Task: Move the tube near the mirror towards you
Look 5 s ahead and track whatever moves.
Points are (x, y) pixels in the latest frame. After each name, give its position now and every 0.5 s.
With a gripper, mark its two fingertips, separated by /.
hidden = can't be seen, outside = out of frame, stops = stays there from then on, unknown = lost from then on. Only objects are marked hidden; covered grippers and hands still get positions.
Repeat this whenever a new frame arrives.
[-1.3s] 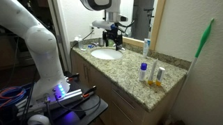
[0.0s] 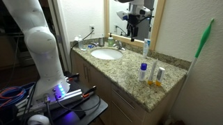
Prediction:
gripper: (133, 41)/(129, 36) (139, 36)/(137, 31) (140, 36)/(141, 30) (144, 38)/(148, 33) (144, 40)/(147, 35) (145, 44)/(148, 39) (146, 44)/(148, 39) (146, 43)/(148, 38) (145, 44)/(147, 39) (146, 47)/(147, 43) (147, 45)/(148, 44)

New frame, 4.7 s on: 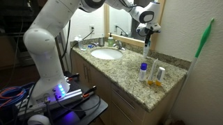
white and blue tube: (146, 48) (147, 48) (148, 45) (142, 43) (128, 45) (127, 49) (134, 57) (138, 62) (140, 64) stops
gripper: (146, 46)/(147, 43) (148, 45)/(148, 44) (150, 43)/(150, 43) (147, 38)/(147, 38) (131, 40)/(131, 40) (128, 44)/(128, 44) (136, 51)/(136, 50) (140, 57)/(140, 57) (142, 58)/(143, 57) (141, 57)/(145, 54) (138, 48)/(144, 43)

